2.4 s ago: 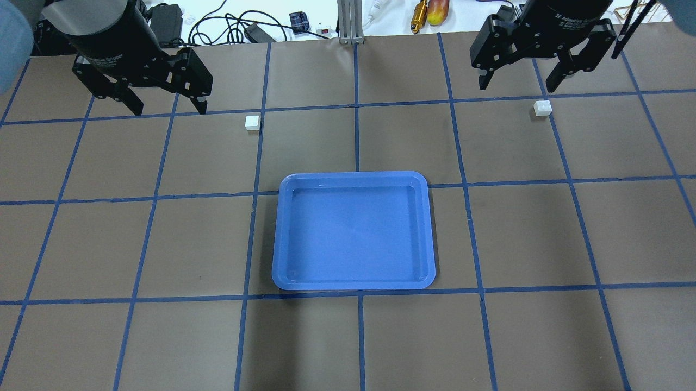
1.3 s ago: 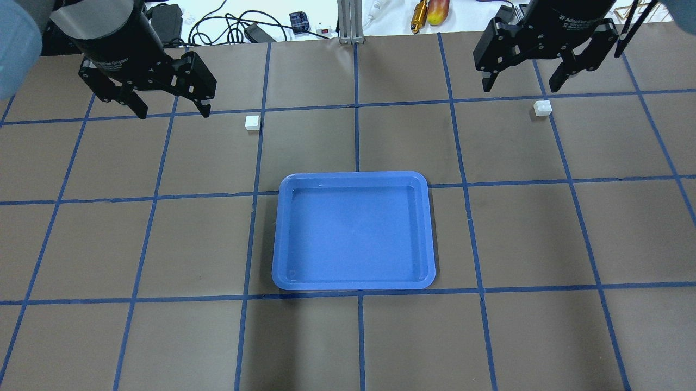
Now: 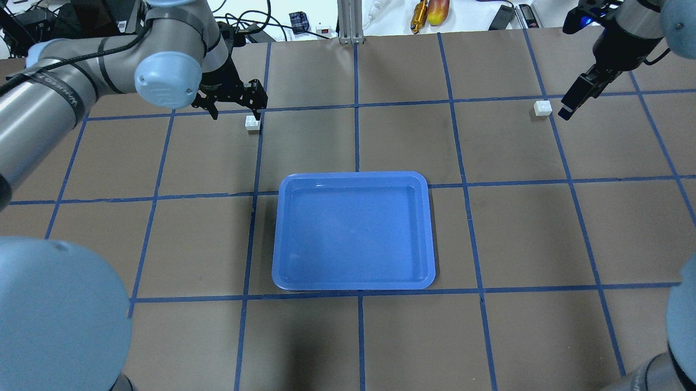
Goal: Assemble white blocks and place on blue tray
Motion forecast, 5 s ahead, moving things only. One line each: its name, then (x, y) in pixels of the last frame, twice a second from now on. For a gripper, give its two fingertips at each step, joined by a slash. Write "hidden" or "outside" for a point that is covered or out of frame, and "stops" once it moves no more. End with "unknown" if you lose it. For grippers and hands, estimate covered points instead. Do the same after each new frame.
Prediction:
white block: (252, 123) (252, 123) (252, 123) (252, 123) (251, 123) (248, 123) (251, 121) (271, 139) (300, 167) (331, 197) (339, 216)
robot's left gripper: (217, 116)/(256, 117) (231, 115)/(266, 115) (228, 118)/(261, 118) (228, 121)/(261, 121) (230, 120)/(261, 119) (244, 122)/(257, 122) (247, 121)/(260, 120) (271, 142)/(285, 142) (304, 175)/(319, 175) (326, 198)/(341, 197) (332, 214)/(347, 212)
robot's right gripper: (563, 116)/(590, 96) (575, 111)/(595, 89) (577, 96)/(589, 71) (564, 100)/(565, 75) (557, 109)/(550, 82) (551, 112)/(543, 85) (547, 112)/(542, 86) (546, 116)/(541, 90) (546, 116)/(541, 93) (544, 113)/(541, 101) (546, 109)/(543, 99)

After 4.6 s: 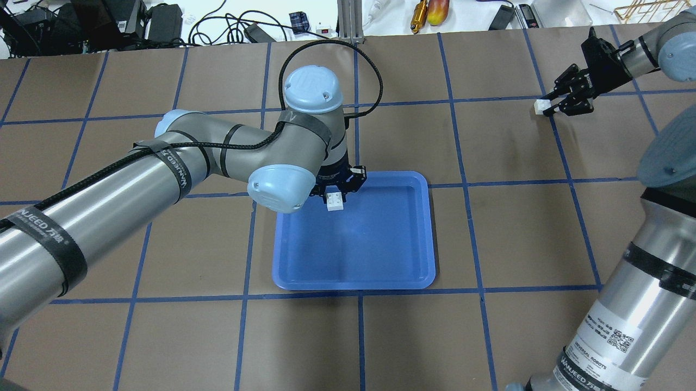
white block: (335, 201) (339, 217) (338, 225) stops
white block: (543, 106) (541, 104) (517, 116) (490, 129) (459, 150) (426, 177) (393, 204) (378, 223) (368, 225) (365, 224) (360, 224)
robot's left gripper: (327, 200)/(343, 199) (333, 216)/(347, 214) (333, 225)/(348, 223) (330, 227)/(355, 223) (314, 212)/(349, 206) (298, 217)/(329, 213) (312, 219)/(316, 219) (318, 222)/(319, 222) (324, 224)/(324, 224) stops
robot's right gripper: (544, 113)/(542, 102) (545, 108)/(543, 98) (523, 119)/(519, 108) (482, 141)/(476, 130) (440, 168)/(434, 155) (404, 197)/(401, 183) (383, 225)/(381, 211) (377, 233)/(376, 219) (368, 233)/(368, 218) (364, 231)/(363, 217) (361, 231)/(360, 217)

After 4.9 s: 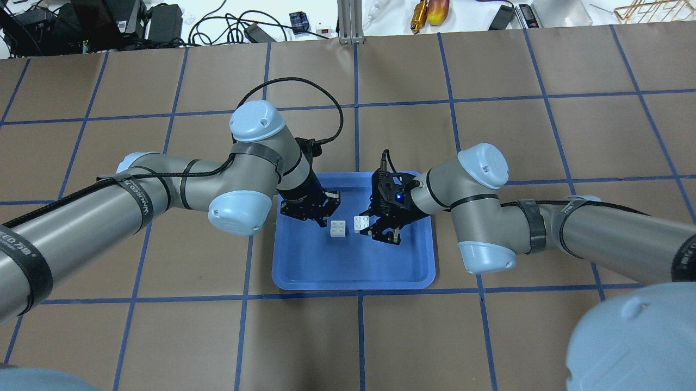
robot's right gripper: (362, 231)/(361, 217) (358, 233)/(358, 219) (353, 235)/(353, 221) (352, 237)/(352, 222) (352, 237)/(352, 223) (353, 242)/(354, 219) (360, 243)/(361, 207) (377, 233)/(381, 195) (402, 213)/(409, 172) (443, 173)/(455, 133) (476, 145)/(505, 111)

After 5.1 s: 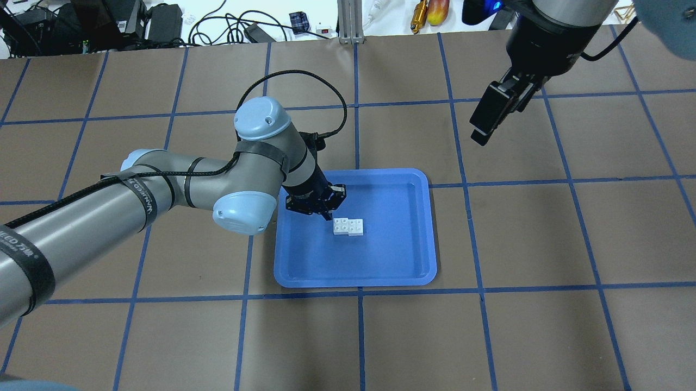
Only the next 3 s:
robot's left gripper: (330, 218)/(330, 218) (313, 177)/(313, 177) (242, 126)/(243, 126) (165, 107)/(166, 107) (172, 128)/(175, 128) (176, 135)/(204, 135) (157, 104)/(214, 106)
robot's right gripper: (479, 140)/(514, 110) (494, 120)/(551, 102) (487, 80)/(547, 73) (478, 82)/(536, 80) (472, 110)/(530, 109) (475, 126)/(534, 126) (475, 125)/(534, 125)

